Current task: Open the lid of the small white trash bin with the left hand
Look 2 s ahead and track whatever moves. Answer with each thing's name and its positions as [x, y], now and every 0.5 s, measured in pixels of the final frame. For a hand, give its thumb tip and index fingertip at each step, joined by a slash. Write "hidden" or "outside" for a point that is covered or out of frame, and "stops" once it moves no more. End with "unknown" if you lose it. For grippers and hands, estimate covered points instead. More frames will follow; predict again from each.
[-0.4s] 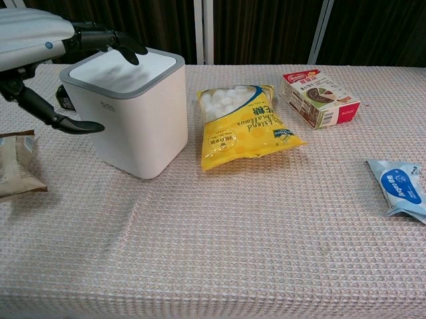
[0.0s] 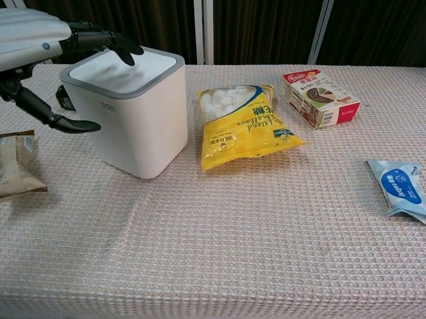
white trash bin lid: [123, 70] [123, 70] [124, 72] [144, 33] [144, 33]
left robot hand: [101, 128]/[132, 65] [100, 128]/[124, 79] [102, 130]/[125, 82] [46, 71]/[63, 0] outside

